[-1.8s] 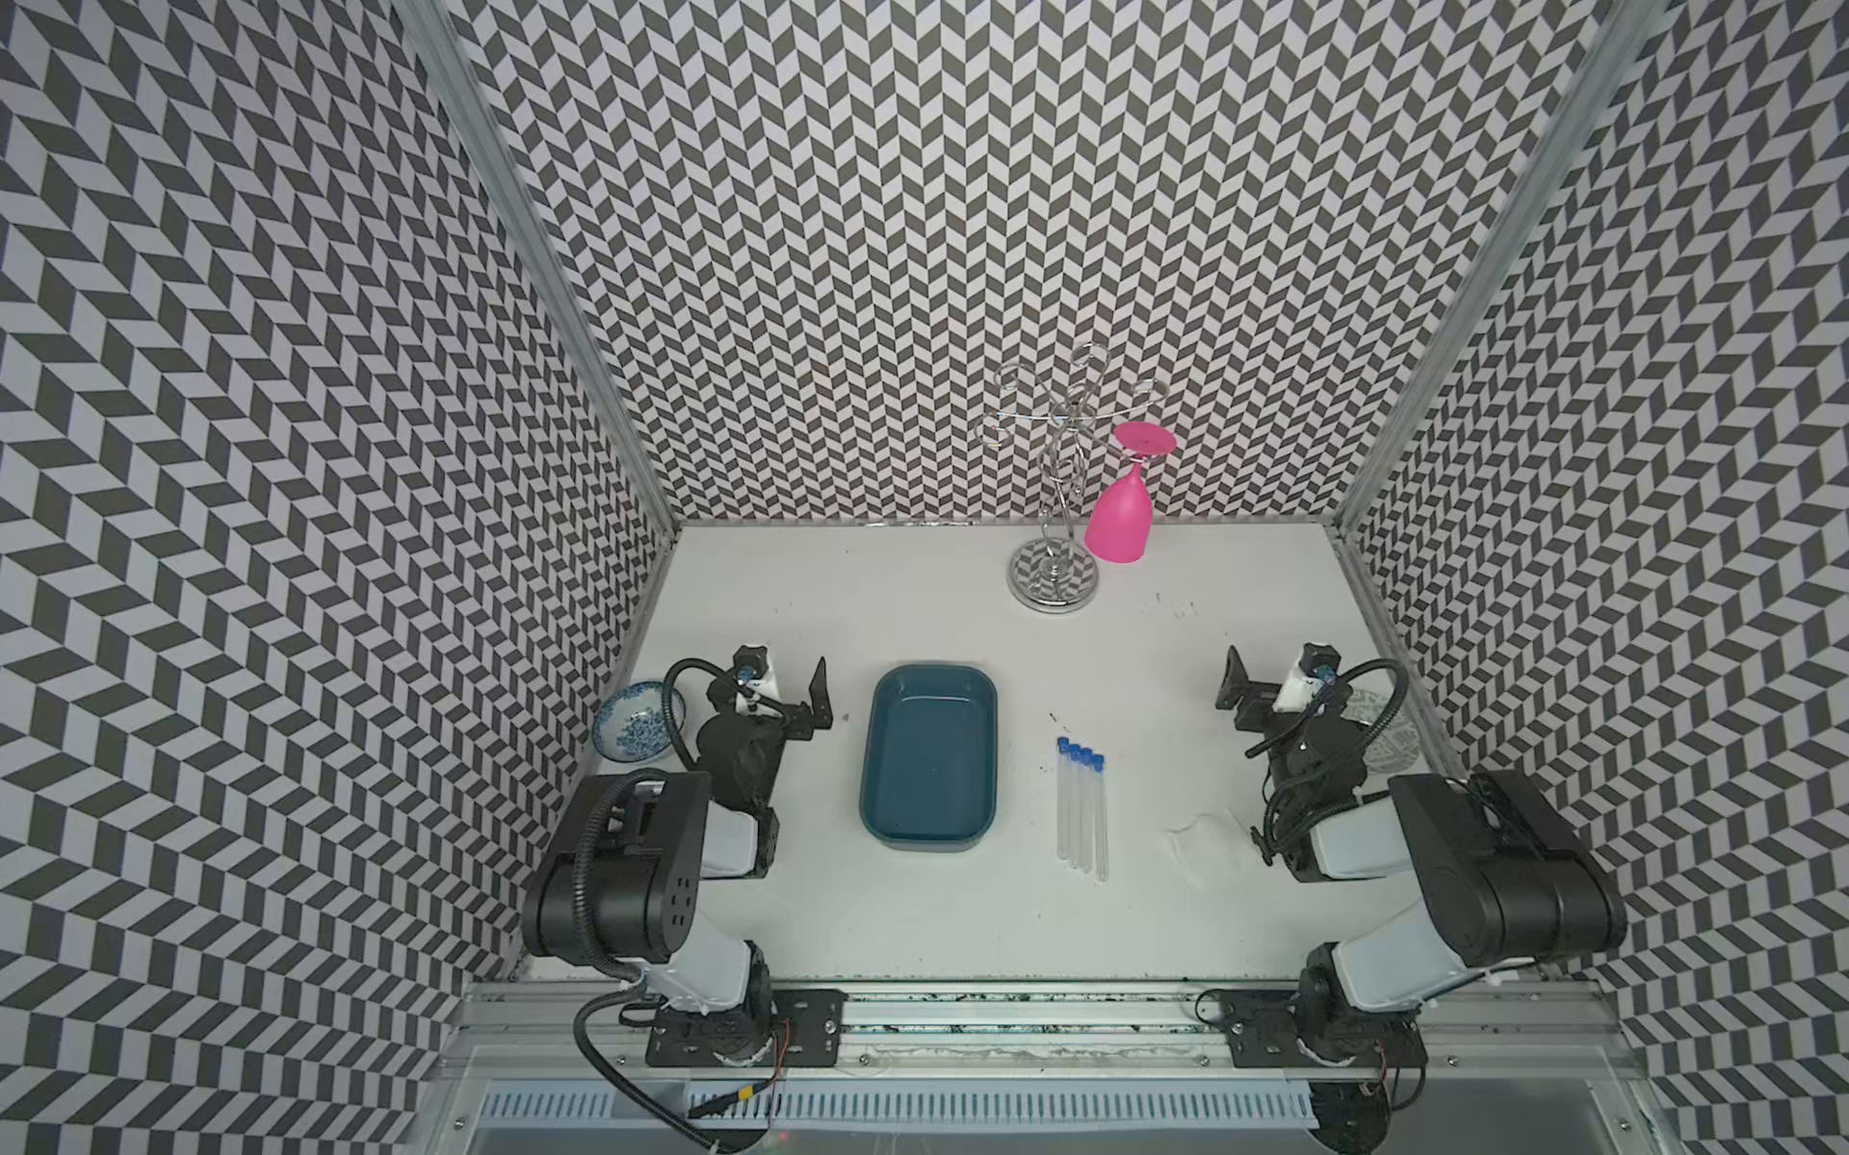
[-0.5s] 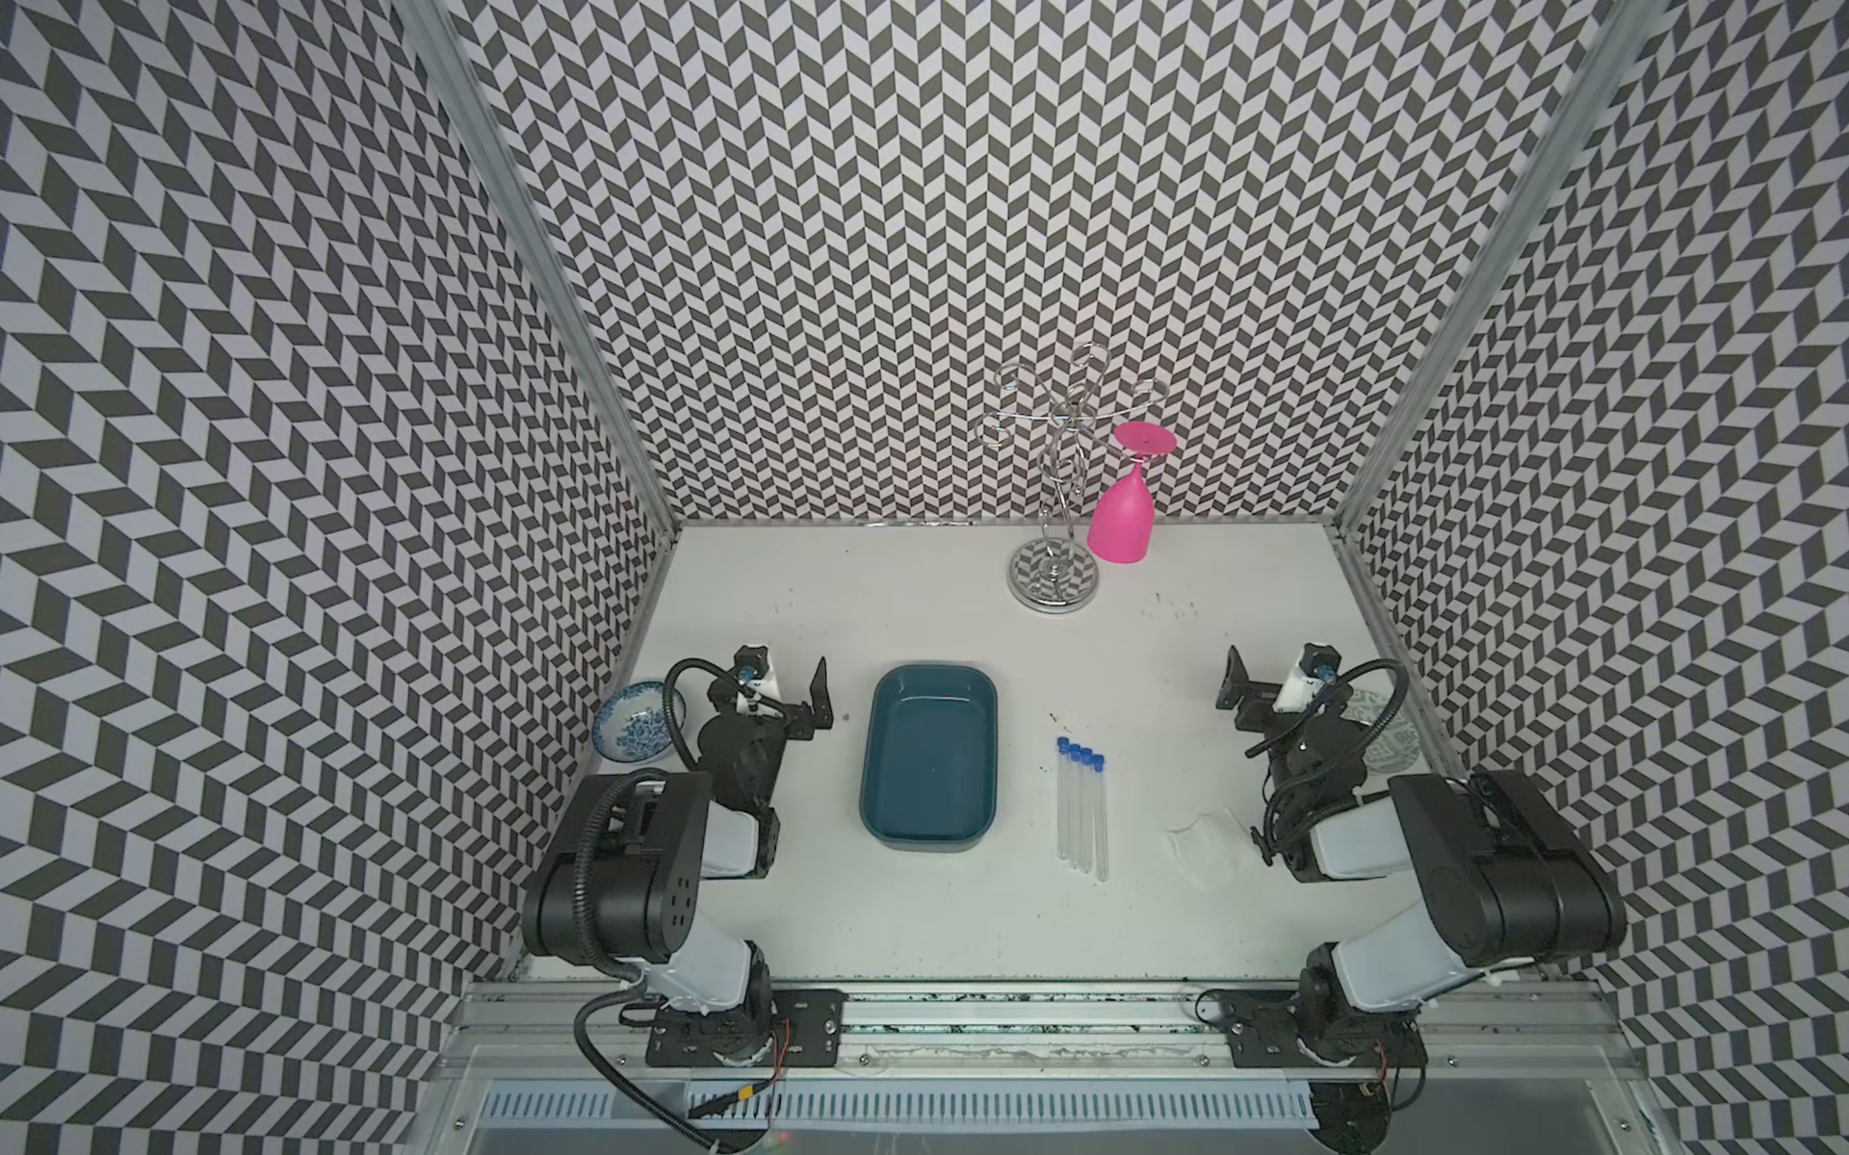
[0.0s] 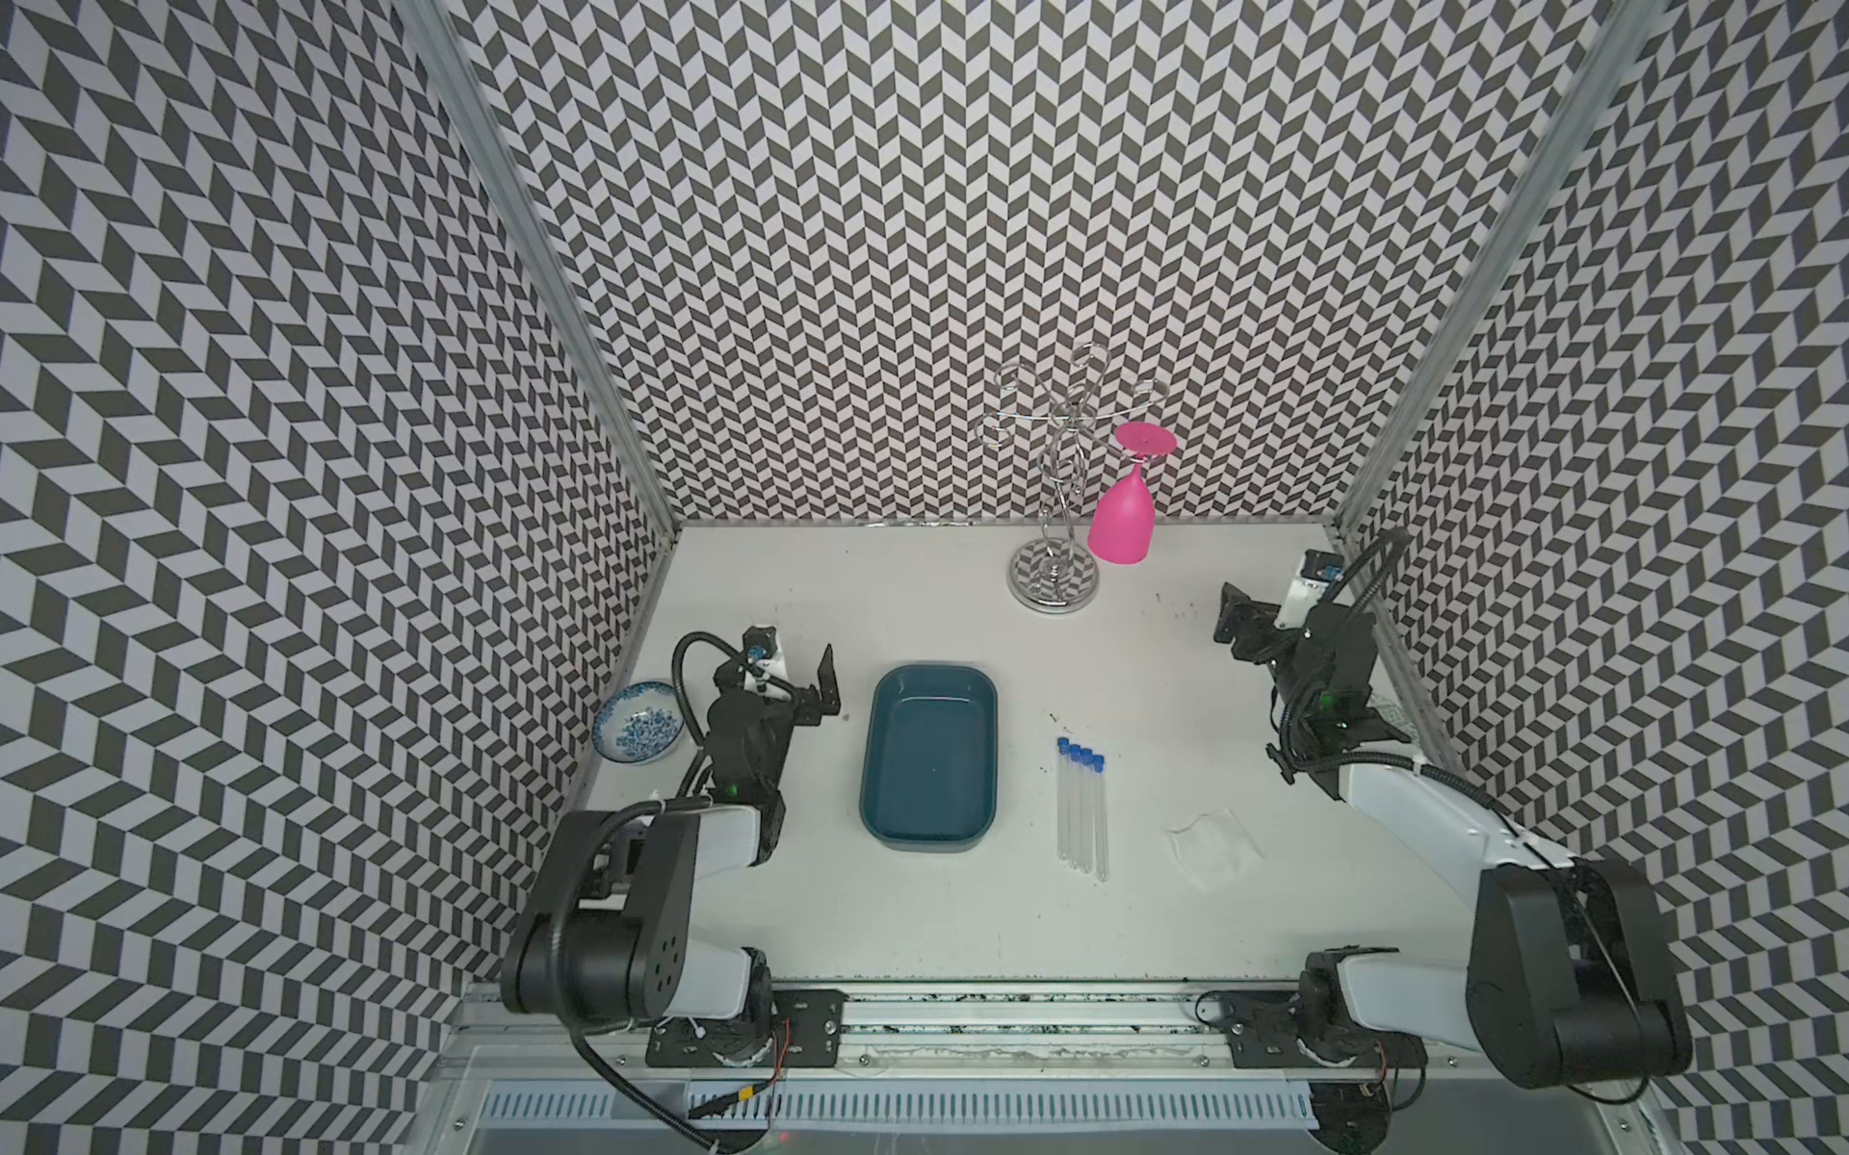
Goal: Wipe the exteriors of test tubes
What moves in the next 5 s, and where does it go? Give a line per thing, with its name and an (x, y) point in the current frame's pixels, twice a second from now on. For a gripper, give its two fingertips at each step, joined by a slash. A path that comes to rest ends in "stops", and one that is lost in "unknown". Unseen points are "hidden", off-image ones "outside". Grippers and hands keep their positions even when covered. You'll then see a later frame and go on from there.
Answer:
blue-capped test tube: (1101, 820) (1101, 820) (1101, 820) (1108, 822) (1119, 823) (1116, 823) (1083, 743) (1051, 701) stops
robot's left gripper: (760, 646)/(828, 648) (845, 639)/(914, 653) (867, 679)/(931, 697) (872, 683)/(935, 702) (878, 688)/(940, 708) (895, 696)/(955, 719) (951, 711)/(1000, 745) (1013, 727)/(1045, 755) (1037, 725)/(1056, 739) (1055, 743)/(1060, 748) (1057, 745)/(1059, 748)
robot's right gripper: (1223, 588)/(1290, 598) (1114, 708)/(1153, 707) (1093, 750)/(1126, 747) (1098, 778)/(1118, 776) (1103, 779)/(1116, 778) (1100, 777)/(1110, 777) (1072, 700)/(1081, 701) (1046, 657)/(1053, 658) stops

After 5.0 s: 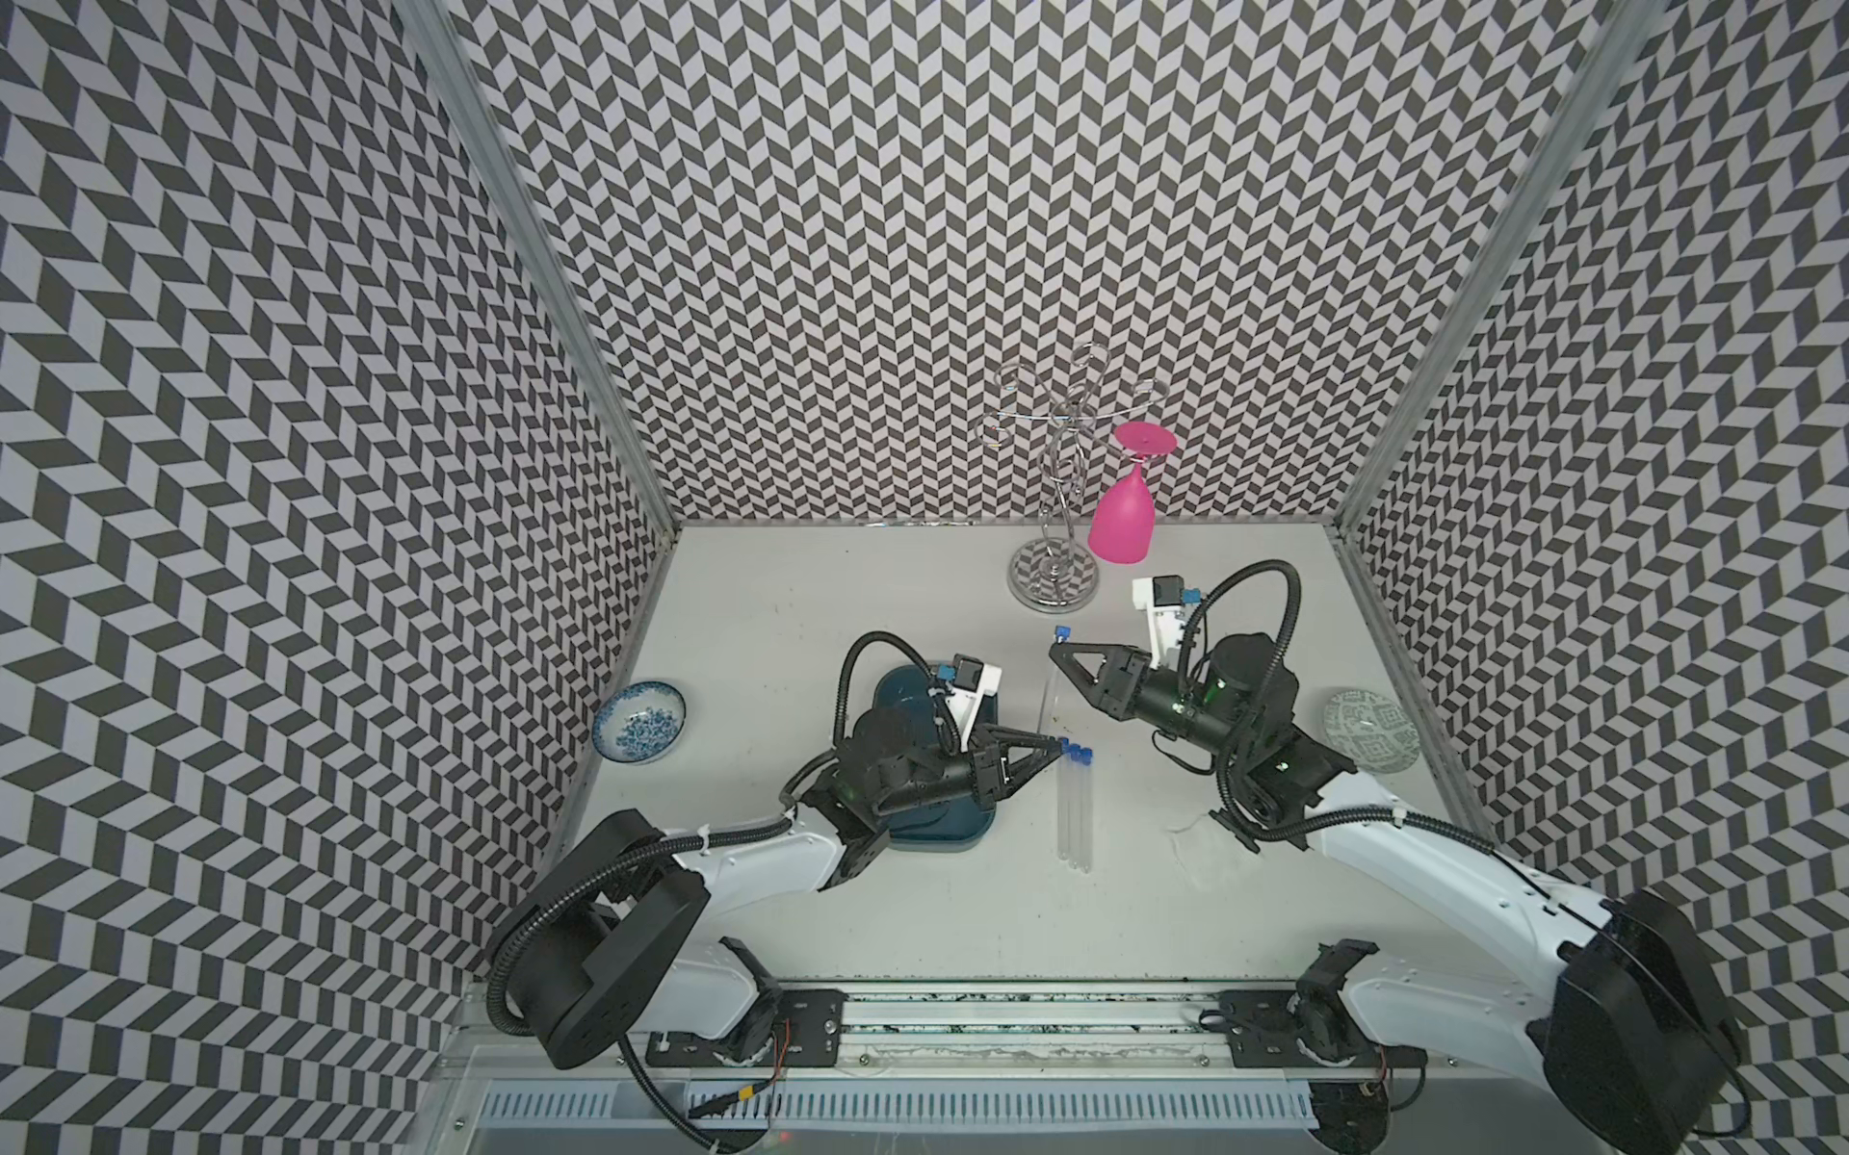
white wipe cloth: (1208, 846) (1208, 846) (1208, 846) (1208, 846) (1208, 846) (1164, 794) (1110, 728) (1070, 673) (1063, 679) (1053, 679) (1059, 732)
robot's right gripper: (1050, 649)/(1059, 650) (1113, 655)/(1145, 658) (1153, 803)/(1180, 804) (1151, 811)/(1182, 814) (1161, 829)/(1181, 833) (1164, 833)/(1168, 833) (1124, 715)/(1126, 715) (1072, 632)/(1073, 633) (1036, 634)/(1037, 634) (1022, 631)/(1029, 633) (1019, 620)/(1031, 621)

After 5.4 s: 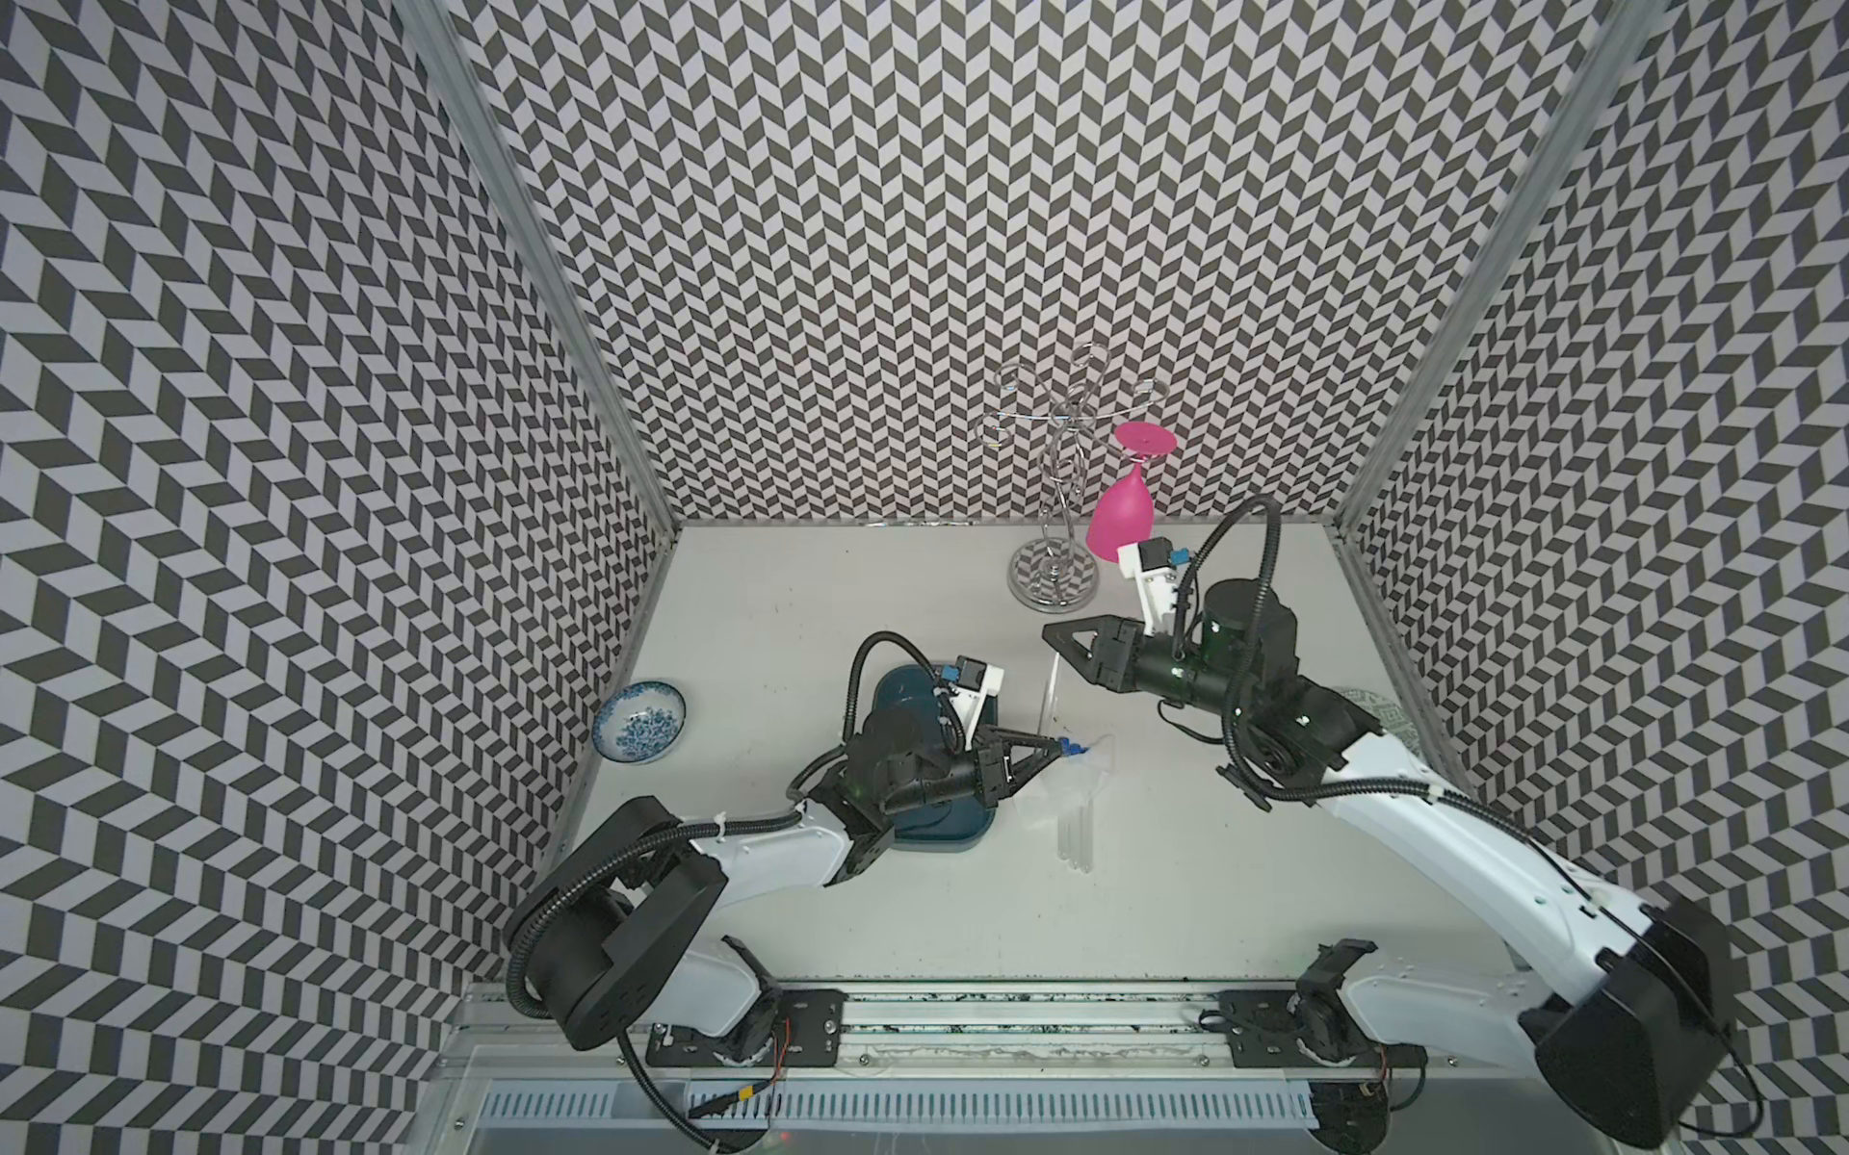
blue-capped test tube: (1049, 693) (1043, 711) (1038, 728) (1042, 735) (1064, 739) (1078, 739) (1082, 731) (1084, 723) (1085, 728) (1076, 733) (1068, 737)
white wipe cloth: (1066, 785) (1070, 785) (1074, 785) (1081, 781) (1107, 657) (1087, 680) (1078, 715) (1078, 750) (1092, 801) (1105, 778) (1119, 756)
robot's left gripper: (1057, 747)/(1060, 749) (1049, 757)/(1052, 759) (1039, 785)/(1042, 785) (1040, 792)/(1043, 792) (1062, 795)/(1065, 796) (1079, 793)/(1082, 794) (1081, 792)/(1084, 793) (1085, 780)/(1088, 781) (1086, 791)/(1089, 792) (1069, 794)/(1072, 795) (1064, 794)/(1067, 795)
robot's right gripper: (1044, 631)/(1058, 632) (1121, 719)/(1146, 726) (1116, 765)/(1143, 774) (1119, 771)/(1121, 772) (1106, 639)/(1108, 639) (1065, 695)/(1066, 696) (1039, 706)/(1047, 708) (1042, 675)/(1058, 677) (1079, 666)/(1096, 666) (1122, 766)/(1151, 772) (1131, 807)/(1134, 808)

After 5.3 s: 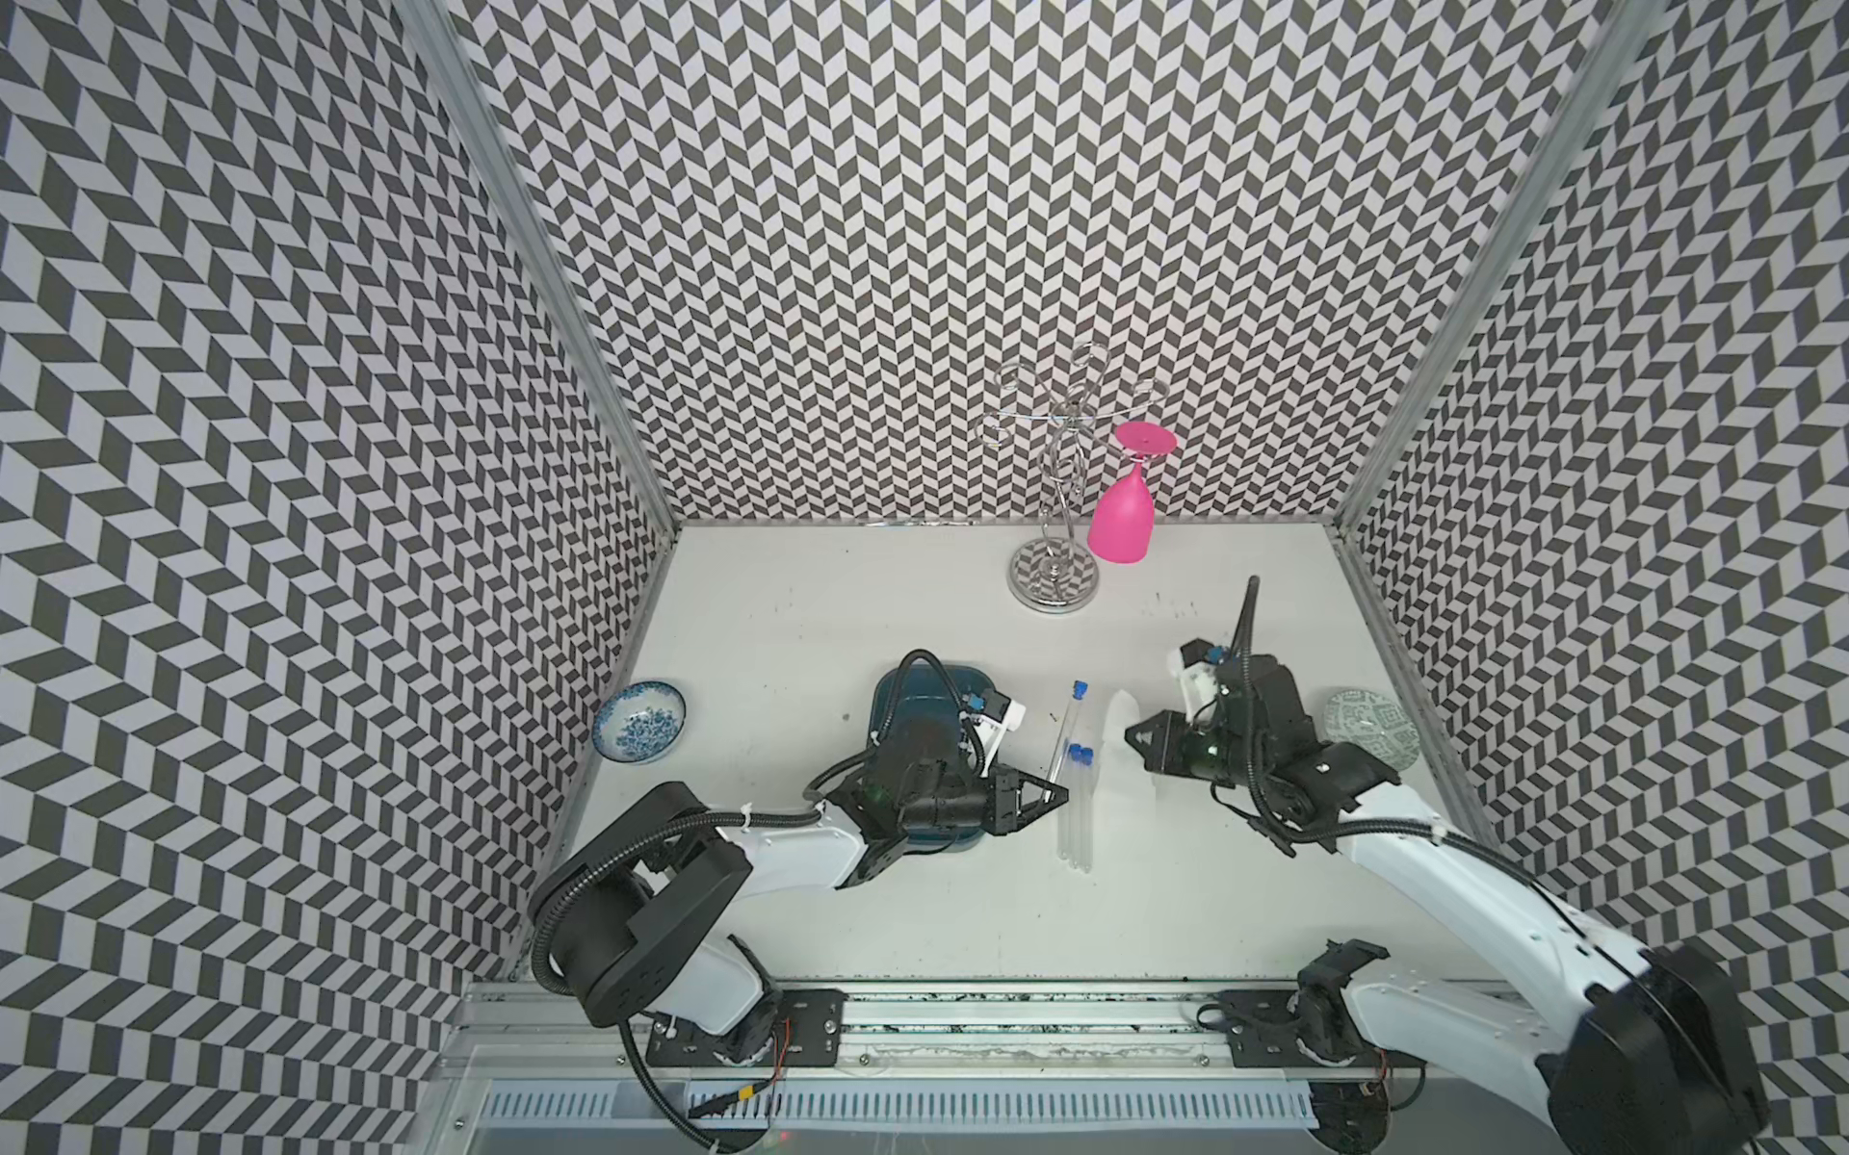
white wipe cloth: (1127, 742) (1075, 702) (1075, 745) (1075, 747) (1074, 751) (1067, 740) (1054, 721) (1063, 684) (1066, 696) (1060, 733) (1053, 708)
robot's right gripper: (1125, 735)/(1128, 735) (1078, 698)/(1079, 698) (1050, 708)/(1067, 710) (1069, 678)/(1087, 680) (1073, 763)/(1088, 767) (1059, 748)/(1064, 750) (1049, 720)/(1055, 721) (1058, 683)/(1065, 685) (1055, 701)/(1062, 702) (1050, 743)/(1057, 744) (1044, 685)/(1052, 685)

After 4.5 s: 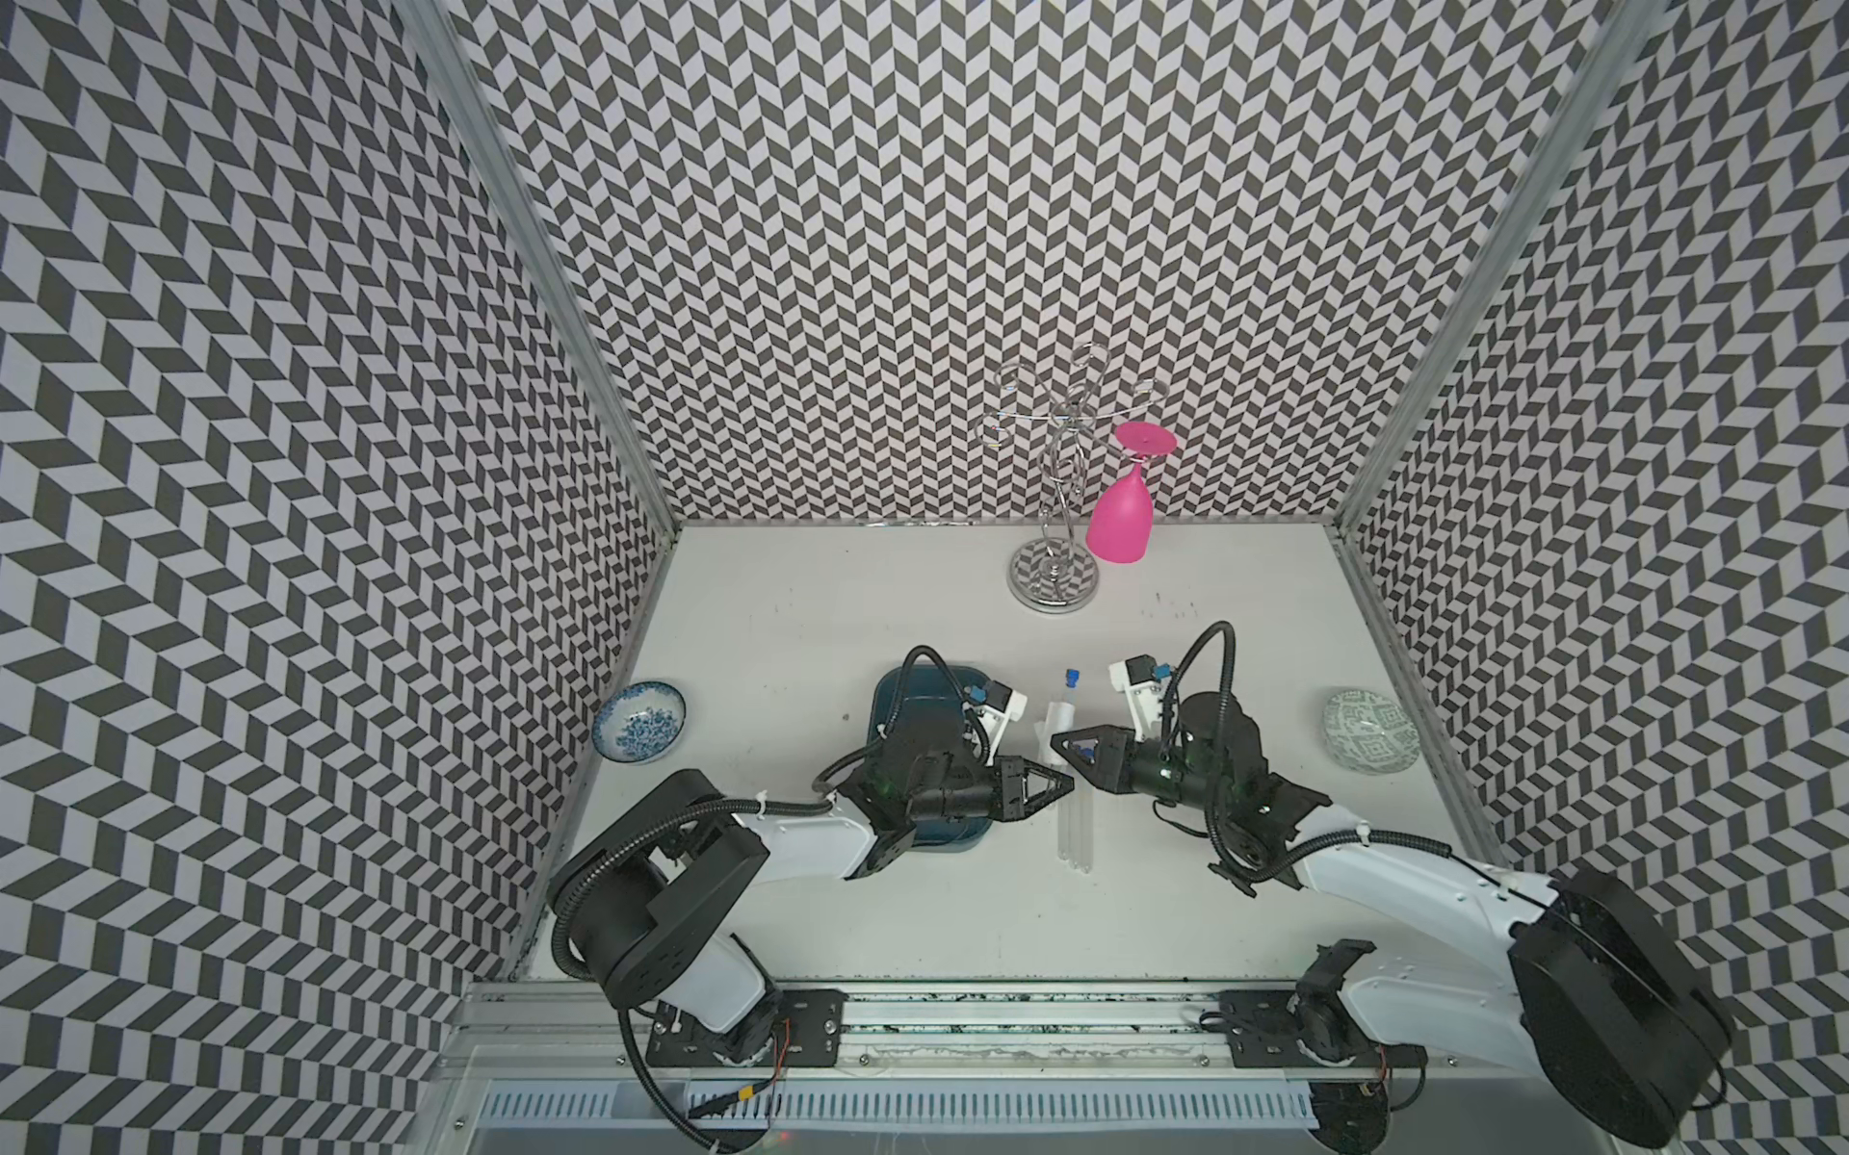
white wipe cloth: (1060, 733) (1053, 708) (1057, 710) (1052, 728) (1052, 679) (1057, 724) (1055, 667) (1059, 660) (1066, 672) stops
robot's right gripper: (1050, 743)/(1057, 744) (1044, 685)/(1052, 685) (1044, 717)/(1052, 717) (1036, 730)/(1045, 730) (1041, 675)/(1048, 676) (1036, 750)/(1043, 751) (1031, 692)/(1040, 692) (1031, 694)/(1045, 692) (1040, 710)/(1061, 705) (1052, 708)/(1078, 701) (1066, 696)/(1082, 691)

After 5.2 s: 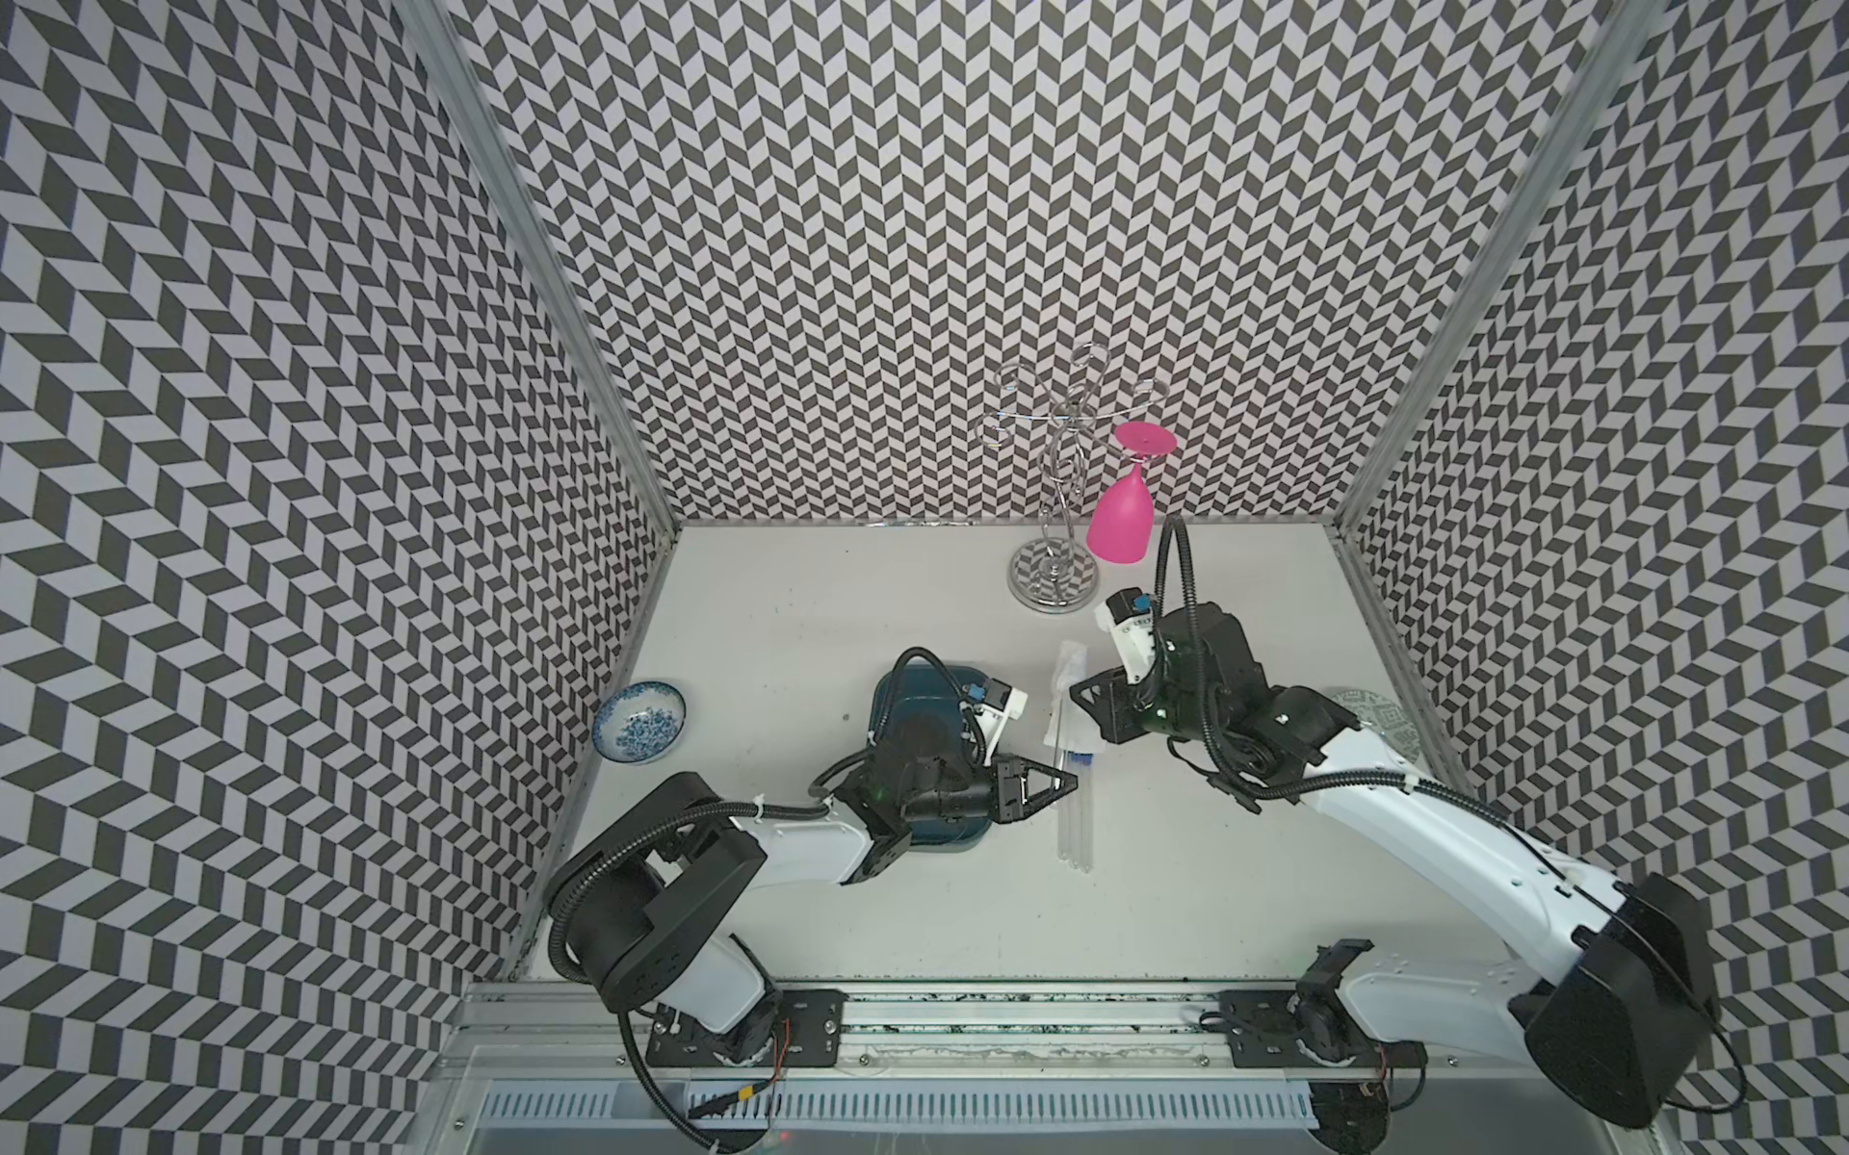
white wipe cloth: (1066, 684) (1069, 687) (1046, 707) (1060, 730) (1063, 727) (1058, 708) (1055, 697) (1057, 707) (1055, 735) (1056, 708) (1054, 687)
robot's right gripper: (1071, 692)/(1079, 689) (1054, 708)/(1060, 704) (1034, 725)/(1046, 718) (1032, 709)/(1053, 696) (1053, 744)/(1073, 740) (1053, 730)/(1062, 729) (1055, 674)/(1064, 674) (1047, 722)/(1056, 721) (1049, 757)/(1058, 756) (1037, 714)/(1051, 713) (1029, 686)/(1039, 685)

